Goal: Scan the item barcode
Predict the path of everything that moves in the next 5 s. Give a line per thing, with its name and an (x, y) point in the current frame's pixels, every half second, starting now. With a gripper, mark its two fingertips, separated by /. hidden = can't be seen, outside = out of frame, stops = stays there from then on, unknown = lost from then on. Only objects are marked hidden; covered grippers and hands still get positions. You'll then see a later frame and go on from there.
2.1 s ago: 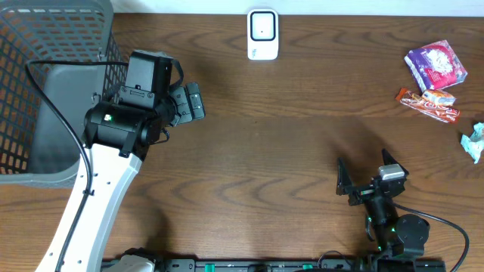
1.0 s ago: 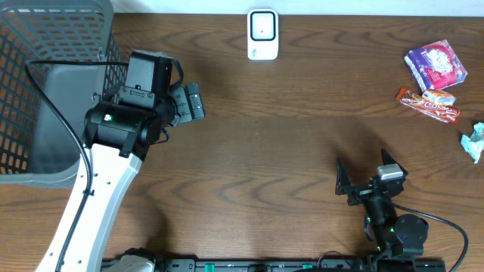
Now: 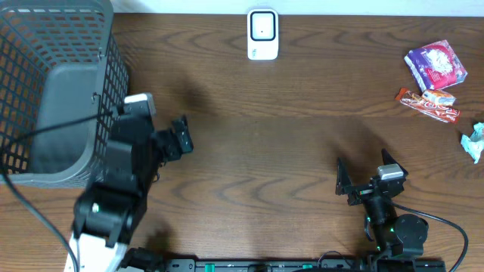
robot's left gripper: (144, 121)/(185, 117) (130, 142)/(170, 138) (119, 157)/(158, 151) (120, 144)/(163, 145) (132, 142)/(175, 149) (140, 151)/(180, 157) (135, 151)/(176, 156) stops

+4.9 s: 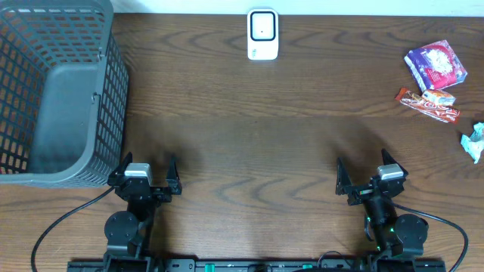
robot's right gripper: (339, 159)/(379, 151) (339, 159)/(379, 151) (339, 158)/(380, 151) (351, 154)/(392, 154) stops

